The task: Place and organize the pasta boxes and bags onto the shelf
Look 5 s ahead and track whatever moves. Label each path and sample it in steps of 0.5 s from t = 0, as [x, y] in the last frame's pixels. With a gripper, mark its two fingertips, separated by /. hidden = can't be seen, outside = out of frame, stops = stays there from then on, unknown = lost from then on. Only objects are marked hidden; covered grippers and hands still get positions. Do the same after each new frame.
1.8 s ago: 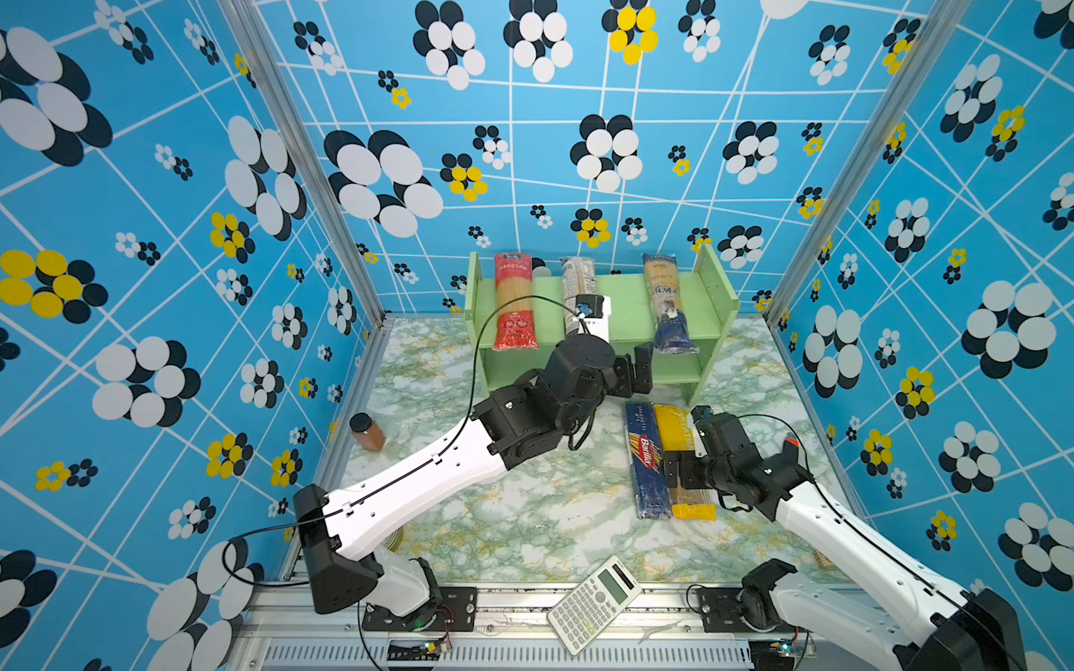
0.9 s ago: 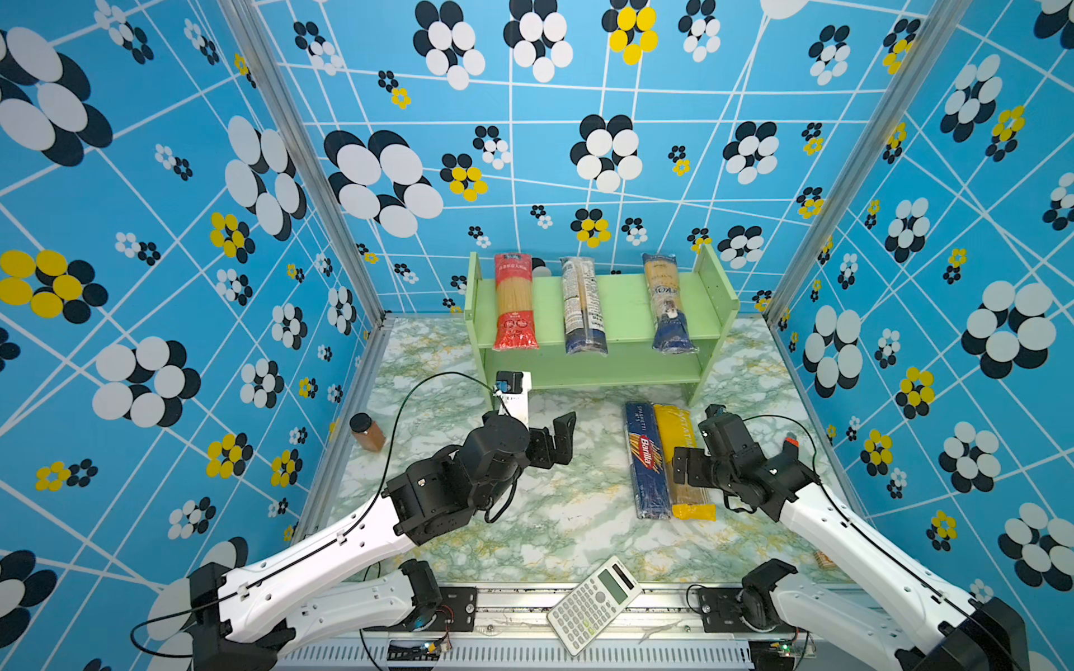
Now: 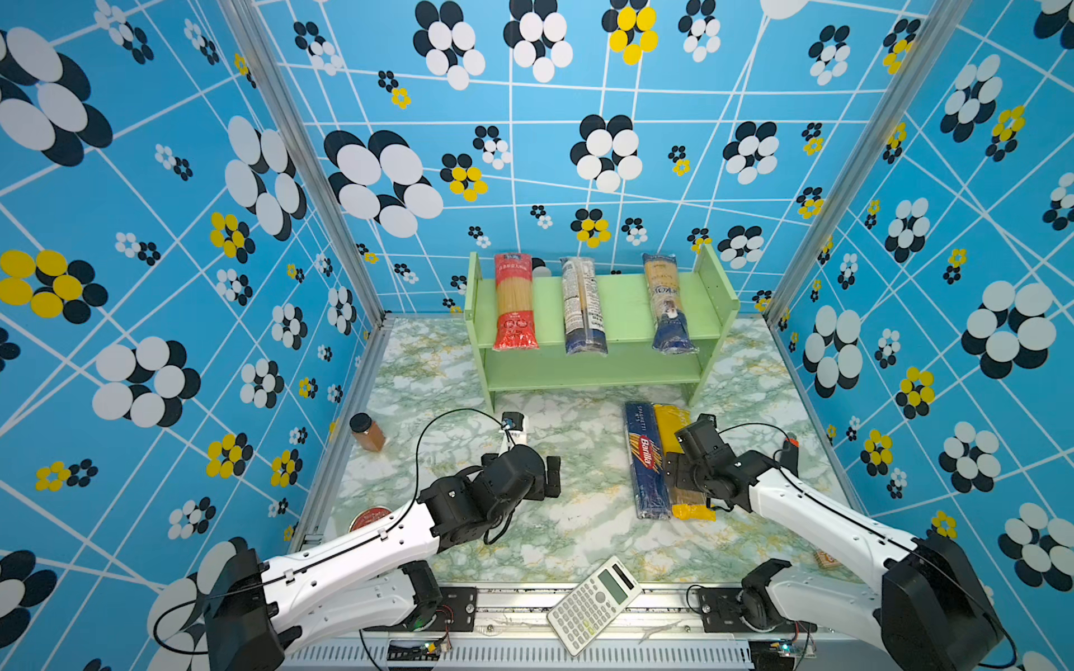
blue Barilla spaghetti bag: [646, 460] [646, 460] [626, 456] [607, 454] stops
robot's left gripper: [514, 458]/[559, 460] [511, 465]/[555, 465] [511, 467]/[555, 466] [510, 473]/[553, 472] [532, 475]/[574, 484] [552, 477]/[591, 496] [563, 467]/[603, 488] [568, 464]/[609, 481] stops
robot's right gripper: [670, 468]/[714, 474] [658, 461]/[701, 463] [636, 456]/[678, 455] [617, 454]/[658, 451] [610, 453]/[651, 448] [623, 450]/[665, 448] [635, 451]/[678, 451] [640, 452]/[683, 452] [644, 455]/[687, 456] stops

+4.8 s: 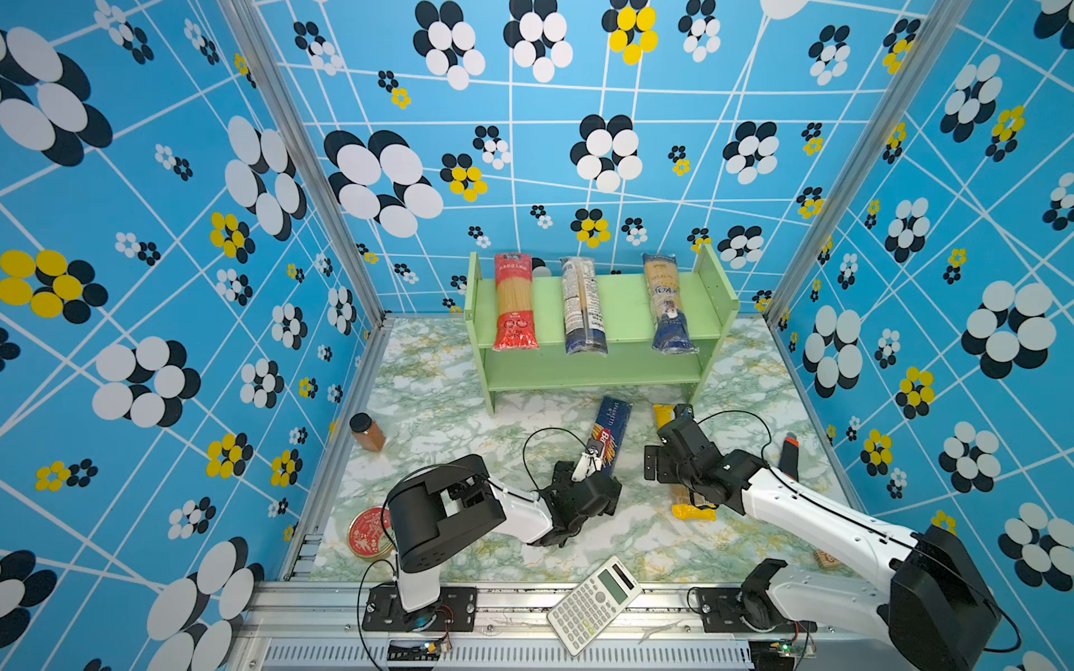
blue Barilla spaghetti bag: [601, 453] [601, 453] [601, 453] [591, 451] [561, 458] [550, 455] [549, 445] [545, 433] [537, 409] [543, 382] [547, 362]
robot's left gripper: [575, 465]/[615, 480] [580, 467]/[612, 479] [586, 468]/[606, 475] [578, 470]/[597, 475] [549, 478]/[568, 482] [539, 480]/[558, 483] [529, 479]/[548, 482] [531, 467]/[550, 471] [523, 438]/[541, 440] [534, 419]/[552, 421] [538, 403]/[556, 404]

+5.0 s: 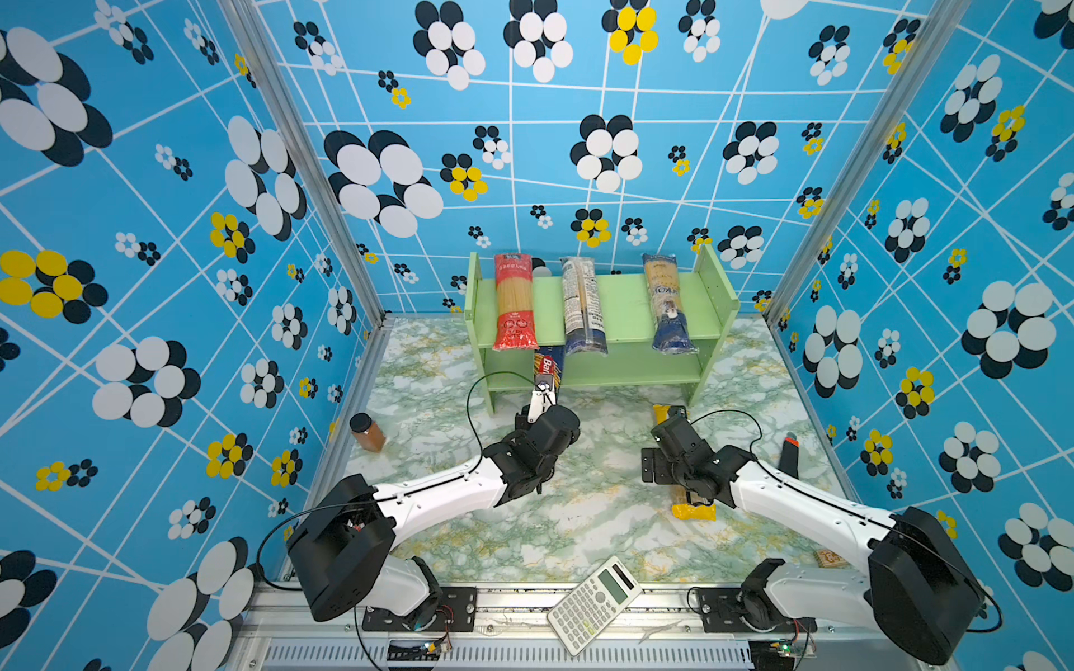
robot's left gripper: [538, 403]/[556, 404] [545, 387]/[563, 388] [547, 378]/[564, 379] [545, 374]/[561, 375] [542, 373]/[559, 373] [542, 374]/[558, 375] [540, 374]/[557, 374] [540, 374]/[556, 374] [535, 374]/[557, 373] [525, 374]/[564, 372] [524, 381]/[567, 379]

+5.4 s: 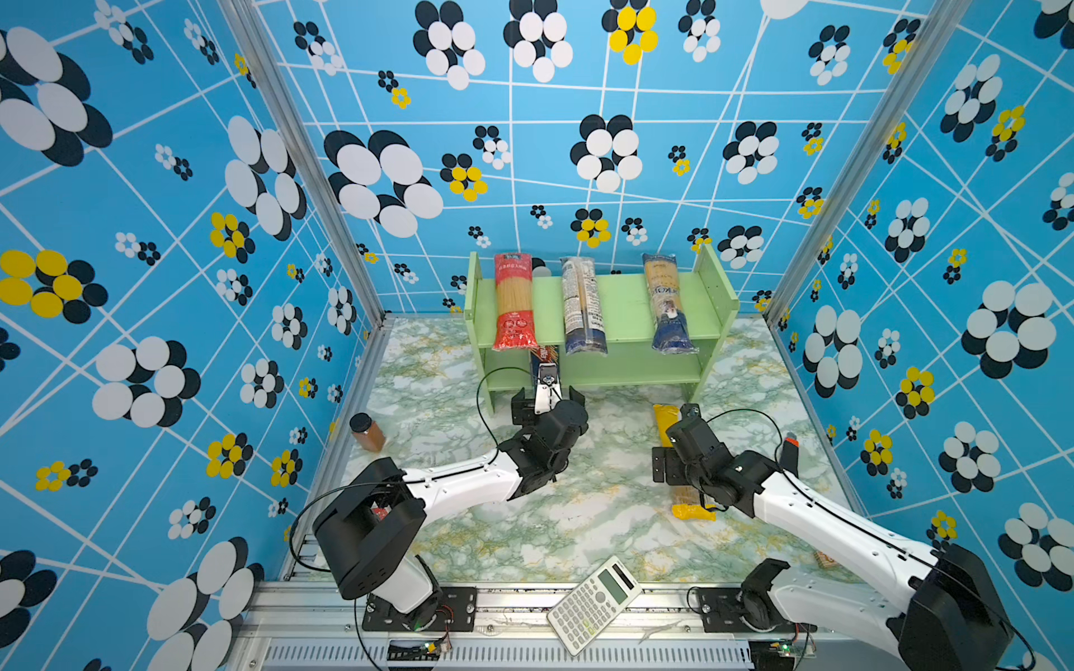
yellow spaghetti bag: [681, 461] [681, 461] [681, 461] [680, 461] [672, 456] [653, 447] [643, 446] stops
robot's left gripper: [526, 389]/[570, 389] [520, 422]/[566, 422] [501, 467]/[547, 470] [488, 476]/[534, 476] [494, 477]/[539, 480] stops
robot's right gripper: [656, 459]/[700, 458] [674, 462]/[718, 470] [672, 473]/[714, 483] [661, 480]/[702, 488] [651, 475]/[684, 479] [640, 467]/[662, 467] [625, 471]/[658, 466] [625, 484]/[659, 477] [626, 480]/[660, 474] [626, 474]/[658, 469] [631, 471]/[656, 468]

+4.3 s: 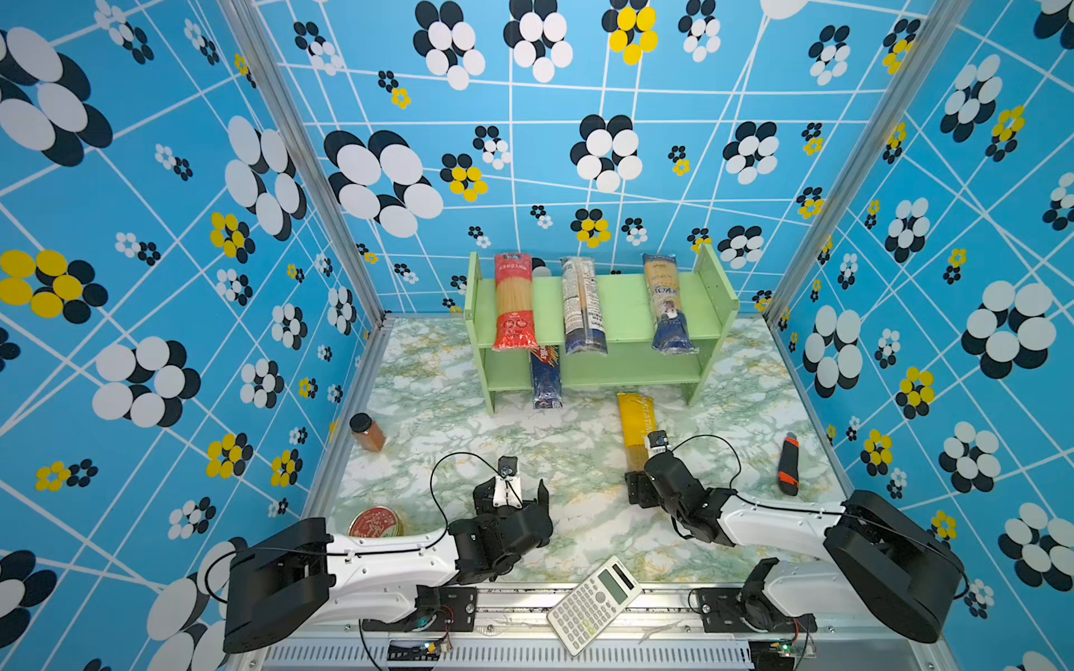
yellow spaghetti bag: [643, 446] [643, 446] [644, 447] [646, 450] [651, 458] [651, 459] [651, 458] [651, 458] [655, 450] [655, 440] [649, 420]
robot's right gripper: [626, 476]/[660, 471] [628, 472]/[658, 468] [636, 472]/[655, 470] [638, 473]/[655, 471] [651, 483]/[668, 480] [651, 484]/[667, 481] [652, 480]/[669, 477] [653, 480]/[669, 476] [659, 474]/[675, 470] [657, 469]/[673, 465] [649, 448]/[666, 444]

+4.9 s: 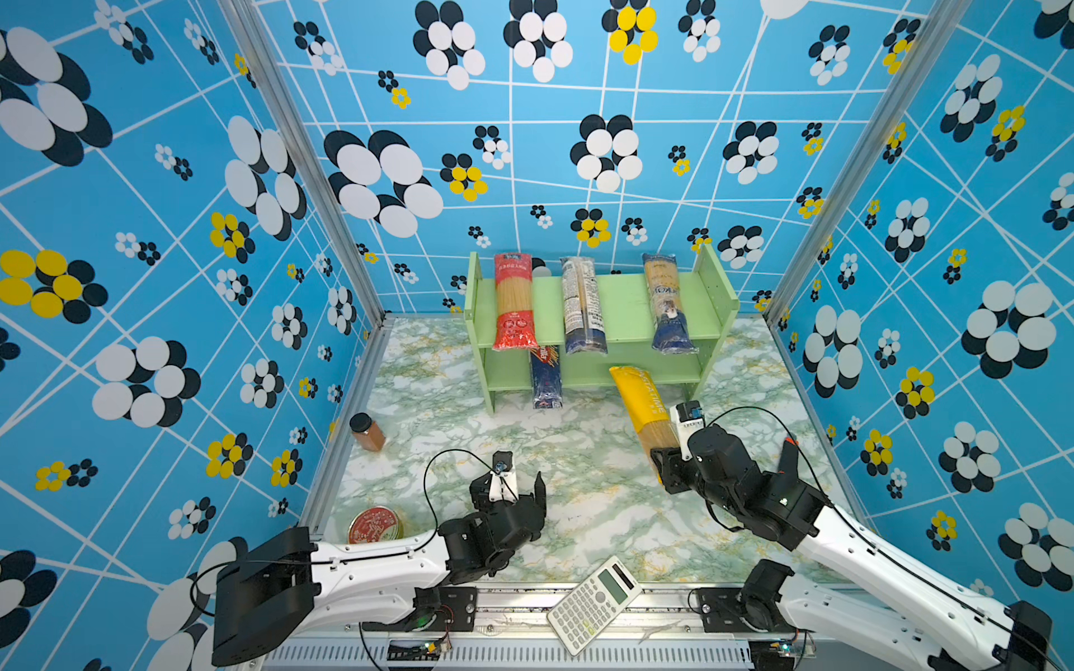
yellow spaghetti bag: [651, 424] [642, 403] [636, 387] [635, 379] [633, 379] [629, 375] [625, 368] [619, 360] stops
robot's right gripper: [652, 452]/[668, 449] [639, 430]/[656, 427] [634, 415]/[651, 413] [630, 404]/[646, 403] [626, 405]/[643, 403] [624, 402]/[641, 402] [618, 389]/[634, 389] [614, 384]/[629, 384] stops

